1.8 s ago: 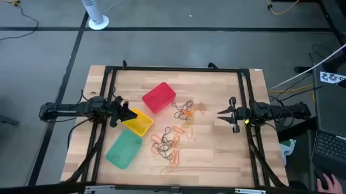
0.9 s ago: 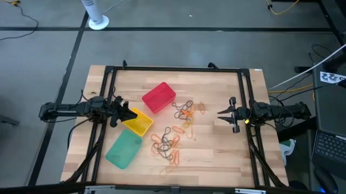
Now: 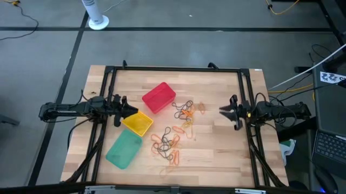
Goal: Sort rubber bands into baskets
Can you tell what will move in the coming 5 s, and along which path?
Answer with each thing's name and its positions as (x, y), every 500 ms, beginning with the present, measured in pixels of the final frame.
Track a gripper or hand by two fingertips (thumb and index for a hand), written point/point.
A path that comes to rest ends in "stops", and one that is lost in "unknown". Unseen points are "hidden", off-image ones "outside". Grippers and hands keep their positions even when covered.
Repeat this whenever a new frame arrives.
orange rubber band: (202, 108) (202, 108) (202, 108) (202, 108) (202, 108) (202, 108) (199, 106) (186, 93) (174, 85) (168, 91) (166, 93)
robot's left gripper: (138, 110)/(138, 111) (138, 104)/(138, 105) (141, 103)/(141, 105) (143, 107)/(143, 110) (143, 108)/(143, 110) (143, 108)/(143, 110) (142, 106)/(142, 109) (143, 107)/(143, 110) (157, 115)/(156, 118) (166, 132)/(165, 134) (167, 133)/(166, 136)
robot's right gripper: (219, 111)/(219, 107) (219, 101)/(219, 97) (206, 99)/(211, 91) (199, 101)/(202, 97) (202, 104)/(204, 100) (203, 104)/(204, 102) (199, 100)/(199, 100) (182, 82)/(182, 82) (172, 82)/(172, 82) (170, 86)/(170, 86) (169, 88)/(171, 84)

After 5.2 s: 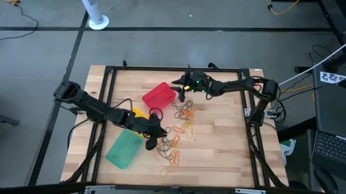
black rubber band: (166, 135) (166, 135) (166, 135) (166, 135) (166, 135) (166, 135) (166, 135) (166, 133) (166, 132) (155, 126) (152, 121)
black rubber band: (165, 145) (165, 145) (165, 145) (165, 145) (165, 145) (165, 145) (165, 144) (164, 143) (164, 141) (158, 134) (156, 135)
human hand: outside outside outside outside (48, 145)/(55, 150) (73, 85)/(81, 88) outside outside outside outside outside
robot's left gripper: (167, 133)/(167, 136) (170, 127)/(170, 131) (169, 130)/(169, 136) (168, 131)/(168, 136) (167, 131)/(167, 137) (167, 135)/(167, 135) (170, 135)/(170, 135) (171, 133)/(171, 133) (164, 126)/(164, 126) (152, 117)/(152, 117) (152, 117)/(152, 117)
robot's right gripper: (170, 87)/(172, 82) (179, 82)/(180, 77) (190, 88)/(191, 83) (191, 91)/(192, 86) (190, 101)/(190, 95) (189, 112)/(188, 106) (190, 114)/(189, 108) (191, 114)/(190, 109) (192, 115)/(191, 109) (192, 115)/(191, 109) (184, 116)/(184, 111)

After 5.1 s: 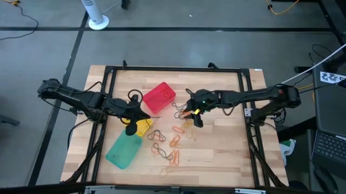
black rubber band: (152, 121) (140, 123) (140, 125) (141, 126) (141, 126) (141, 126) (141, 126) hidden hidden hidden hidden
yellow rubber band: (189, 131) (189, 131) hidden hidden hidden hidden (172, 136) (165, 135) (164, 135) (164, 135) (155, 136)
robot's left gripper: (150, 117)/(150, 118) (138, 117)/(138, 117) (135, 115)/(136, 119) (141, 117)/(142, 121) (143, 117)/(144, 121) (150, 118)/(151, 122) (153, 125)/(152, 130) (160, 130)/(159, 135) (165, 129)/(165, 134) (165, 131)/(165, 132) (156, 133)/(155, 133)
robot's right gripper: (183, 118)/(183, 113) (184, 126)/(183, 121) (187, 138)/(185, 133) (192, 138)/(190, 133) (193, 138)/(192, 137) (186, 138)/(186, 138) (172, 134)/(172, 134) (166, 132)/(166, 132) (165, 133)/(165, 133) (165, 133)/(165, 132) (167, 138)/(165, 131)

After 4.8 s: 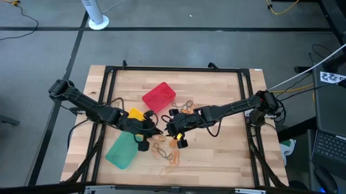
yellow rubber band: (163, 136) (143, 137) (130, 144) (133, 143) stops
orange rubber band: hidden hidden hidden hidden hidden hidden hidden hidden hidden (175, 130) (167, 123)
robot's left gripper: (162, 133)/(162, 134) (142, 135)/(142, 135) (126, 143)/(126, 143) (124, 141)/(125, 144) (125, 141)/(126, 145) (125, 141)/(127, 145) (129, 141)/(131, 146) (131, 141)/(133, 145) stops
robot's right gripper: (166, 135)/(165, 130) (170, 139)/(168, 131) (175, 137)/(173, 130) (174, 137)/(173, 130) (171, 132)/(172, 126) (172, 134)/(173, 128) (173, 131)/(173, 131) (173, 132)/(173, 131) (172, 132)/(173, 128) (173, 131)/(174, 129) (165, 128)/(165, 128)

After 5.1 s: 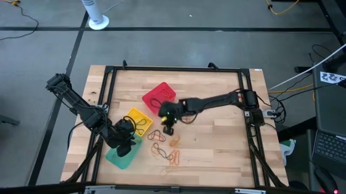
black rubber band: (156, 136) (156, 136) (156, 136) (156, 136) (156, 136) (156, 136) (156, 136) (156, 135) (148, 131) (141, 126) (141, 125)
orange rubber band: (164, 121) (157, 97) (153, 99) stops
robot's right gripper: (161, 123)/(161, 123) (153, 92)/(153, 92) (153, 95)/(155, 92) (154, 116)/(155, 111) (154, 133)/(155, 127) (157, 135)/(158, 129) (158, 132)/(158, 129) (159, 133)/(159, 133) (152, 128)/(152, 128) (138, 121)/(138, 121) (139, 121)/(139, 120)

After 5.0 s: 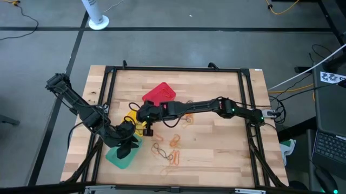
orange rubber band: (158, 137) (158, 137) (158, 137) hidden hidden (161, 126) (158, 101) (157, 96) stops
robot's left gripper: (138, 142)/(138, 147) (138, 142)/(138, 147) (138, 142)/(138, 147) (138, 142)/(138, 147) (138, 142)/(138, 147) (138, 142)/(138, 147) (140, 139)/(140, 144) (147, 140)/(147, 146) (155, 149)/(154, 154) stops
robot's right gripper: (139, 121)/(139, 120) (141, 128)/(142, 122) (160, 142)/(159, 136) (162, 143)/(161, 137) (163, 139)/(162, 138) (168, 122)/(168, 121) (164, 98)/(164, 98) (162, 94)/(163, 90) (170, 98)/(171, 93) (172, 100)/(173, 94) (173, 112)/(173, 106)

